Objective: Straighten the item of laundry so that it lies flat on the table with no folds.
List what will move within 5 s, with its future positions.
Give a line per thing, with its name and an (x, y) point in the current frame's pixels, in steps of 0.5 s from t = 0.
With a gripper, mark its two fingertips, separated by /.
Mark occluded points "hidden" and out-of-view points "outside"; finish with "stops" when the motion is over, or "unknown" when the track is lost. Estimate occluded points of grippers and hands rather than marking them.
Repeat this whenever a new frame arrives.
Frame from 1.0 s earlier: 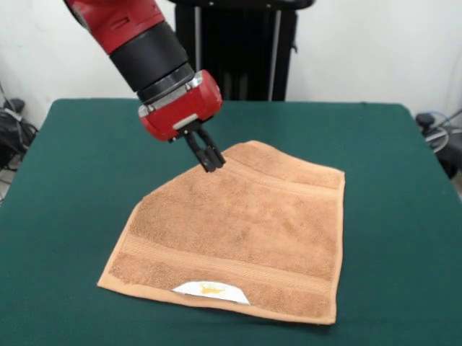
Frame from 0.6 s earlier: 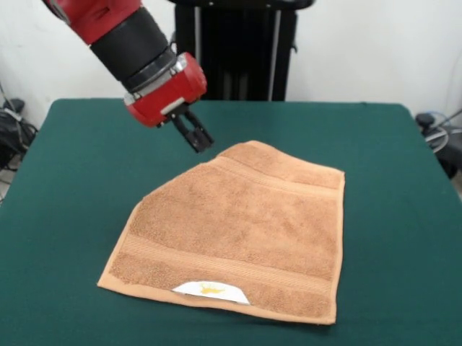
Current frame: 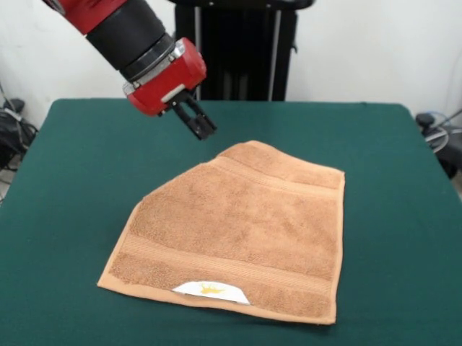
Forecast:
orange towel: (241, 236) (241, 236) (241, 236) (241, 236) (241, 236) (241, 236) (241, 236) (242, 236) (243, 236) (248, 237) (250, 238)
gripper: (209, 132)/(209, 132) (218, 131)/(218, 131) (234, 147)/(234, 147) (249, 165)/(249, 165) (254, 175)/(254, 175) (252, 193)/(252, 193) (253, 207)/(253, 207) (256, 213)/(256, 213) (260, 215)/(260, 215) (277, 220)/(277, 220) (286, 223)/(286, 223)

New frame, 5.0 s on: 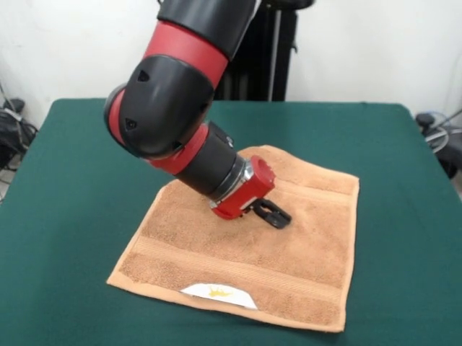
orange towel: (250, 238) (259, 239) (263, 240) (266, 241) (266, 241) (267, 241) (282, 246) (290, 249) stops
gripper: (286, 223)/(286, 223) (314, 229)/(314, 229) (341, 235)/(341, 235) (354, 236)/(354, 236) (355, 236)/(355, 236) (361, 238)/(361, 238) (389, 254)/(389, 254) (404, 259)/(404, 259) (376, 240)/(376, 240) (323, 198)/(323, 198) (281, 157)/(281, 157)

